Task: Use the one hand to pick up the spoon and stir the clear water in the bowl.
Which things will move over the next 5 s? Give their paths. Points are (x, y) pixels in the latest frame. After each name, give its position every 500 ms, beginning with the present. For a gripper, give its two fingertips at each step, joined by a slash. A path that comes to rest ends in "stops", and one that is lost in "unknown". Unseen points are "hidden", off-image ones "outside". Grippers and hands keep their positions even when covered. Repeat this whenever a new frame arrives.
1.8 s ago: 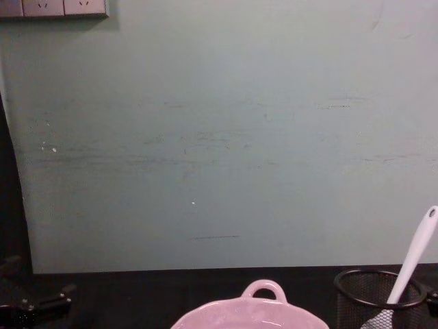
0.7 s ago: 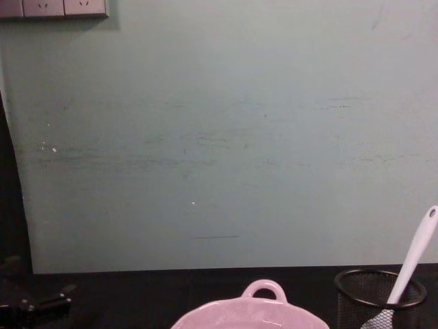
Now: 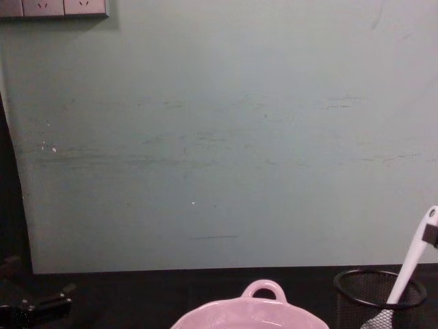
white silicone spatula: (401, 282) (401, 282) (401, 282) (401, 282) (400, 276) (393, 246) (388, 219) (386, 196) (373, 179) (343, 172) (288, 213)
robot's right gripper: (428, 231)/outside (413, 210)/outside (404, 208)/(435, 244) (411, 209)/(433, 234) (417, 215)/(425, 224) (411, 186)/(416, 189) (388, 120)/(394, 121) (385, 99)/(391, 99) (385, 101)/(391, 101) (348, 86)/(354, 87) (260, 152)/(265, 151)

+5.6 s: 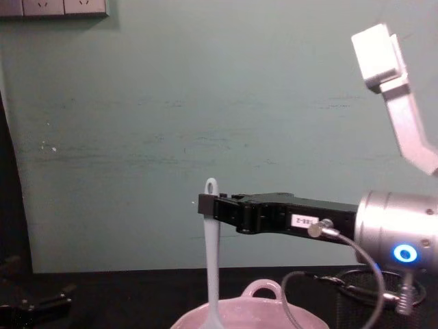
white silicone spatula: (213, 276) (242, 273) (271, 270) (248, 279) (221, 277) (247, 263) (270, 266) (218, 284) (238, 274) (258, 265) (264, 262)
robot's right gripper: (204, 202)/(209, 201) (229, 190)/(234, 189) (278, 191)/(283, 190) (245, 206)/(250, 205) (201, 205)/(207, 204) (243, 195)/(248, 194) (266, 198)/(271, 196) (210, 207)/(216, 205) (189, 198)/(195, 196) (252, 189)/(257, 188) (260, 190)/(266, 189)

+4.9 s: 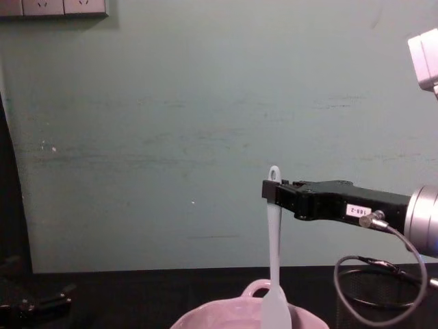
white silicone spatula: (274, 258) (220, 281) (234, 268) (255, 257) (263, 263) (218, 279) (209, 269) (252, 255) (261, 264) (213, 273) (214, 264)
robot's right gripper: (266, 188)/(272, 187) (214, 205)/(220, 203) (197, 192)/(203, 190) (260, 185)/(265, 184) (268, 192)/(273, 190) (204, 206)/(210, 204) (196, 195)/(202, 193) (246, 187)/(252, 186) (258, 194)/(264, 192) (198, 197)/(204, 195) (198, 189)/(205, 188)

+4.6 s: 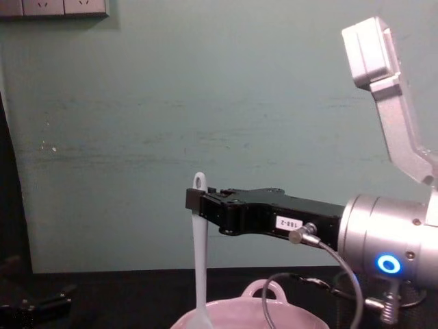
white silicone spatula: (201, 274) (218, 262) (247, 265) (240, 272) (208, 275) (218, 270) (223, 278) (252, 265) (315, 221) (378, 178) (384, 226)
robot's right gripper: (192, 197)/(199, 195) (208, 189)/(214, 188) (259, 188)/(265, 187) (224, 207)/(230, 205) (187, 198)/(194, 197) (239, 187)/(244, 186) (253, 196)/(259, 194) (195, 197)/(201, 195) (269, 111)/(275, 110) (390, 81)/(396, 81) (394, 148)/(399, 149)

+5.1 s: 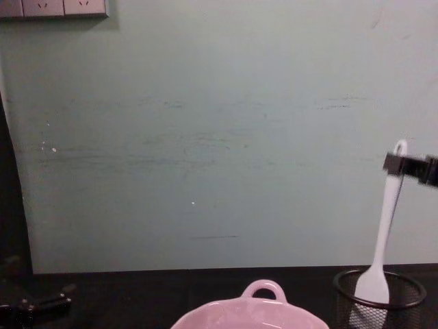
white silicone spatula: (382, 240) (376, 273) (385, 276) (393, 280) (400, 283) stops
robot's right gripper: (389, 165)/(394, 166) (388, 201)/(393, 203) (397, 200)/(402, 202) (423, 224)/outside (429, 209)/outside outside outside outside outside stops

